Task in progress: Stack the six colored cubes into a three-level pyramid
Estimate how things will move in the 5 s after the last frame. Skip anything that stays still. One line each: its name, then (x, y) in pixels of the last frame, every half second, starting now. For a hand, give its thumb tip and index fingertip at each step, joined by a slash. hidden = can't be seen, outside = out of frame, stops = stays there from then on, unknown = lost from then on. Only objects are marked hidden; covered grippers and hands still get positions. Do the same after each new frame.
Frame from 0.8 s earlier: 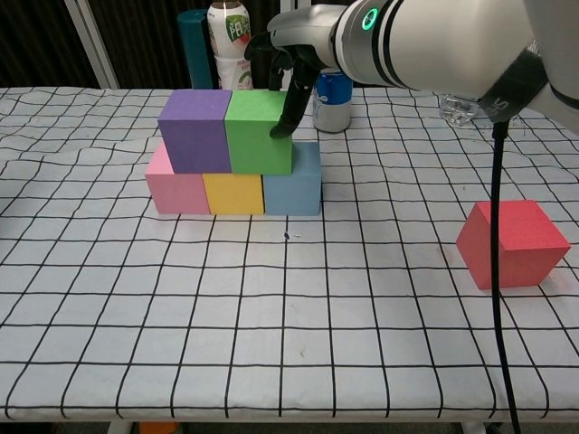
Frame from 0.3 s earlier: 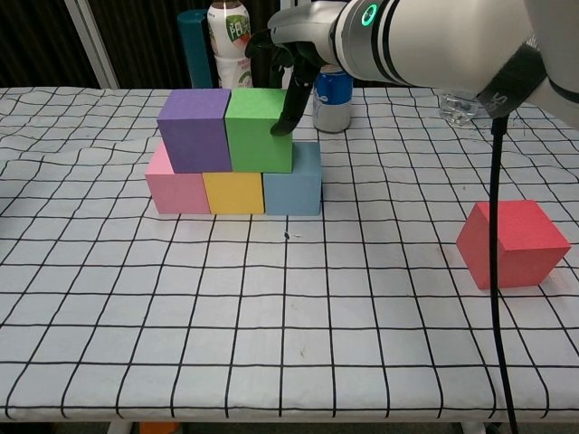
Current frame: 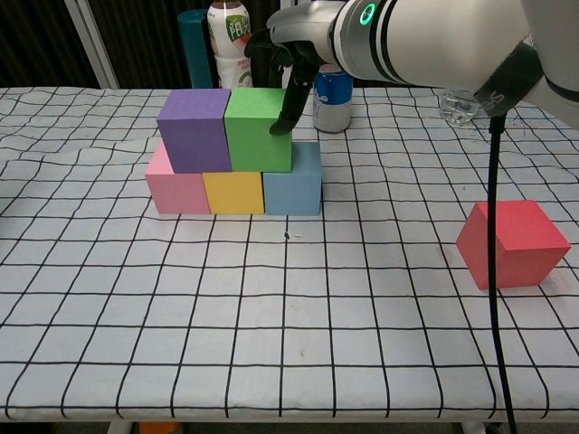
red cube: (511, 244) (511, 244) (511, 244) (511, 244) (511, 244) (511, 244) (492, 184) (364, 97) (266, 47) (238, 56) (223, 61)
five-fingered robot hand: (272, 132)/(273, 90) (271, 134)/(271, 92) (290, 118)/(281, 50) (413, 130)/(384, 56) (577, 212)/(513, 154) (555, 273)/(497, 197) (518, 197)/(484, 137) (382, 95)/(365, 53) (274, 36)/(268, 4) (241, 52)/(234, 16) (225, 59)/(223, 22)

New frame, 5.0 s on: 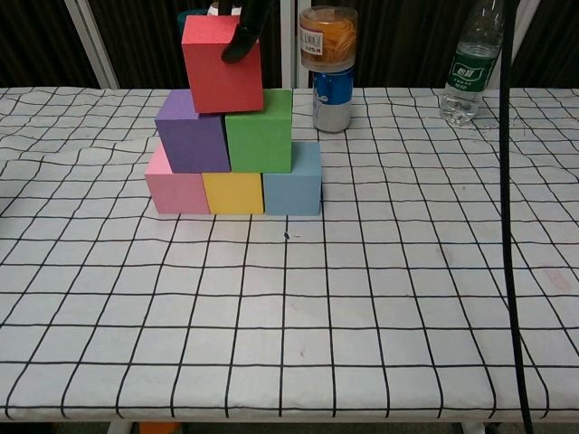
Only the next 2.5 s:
red cube: (223, 61) (216, 65) (211, 70) (216, 70) stops
five-fingered robot hand: (225, 59)/(223, 22) (217, 62)/(218, 26) (211, 67)/(213, 30) (216, 67)/(219, 30) (223, 74)/(214, 25) (262, 22)/(255, 0)

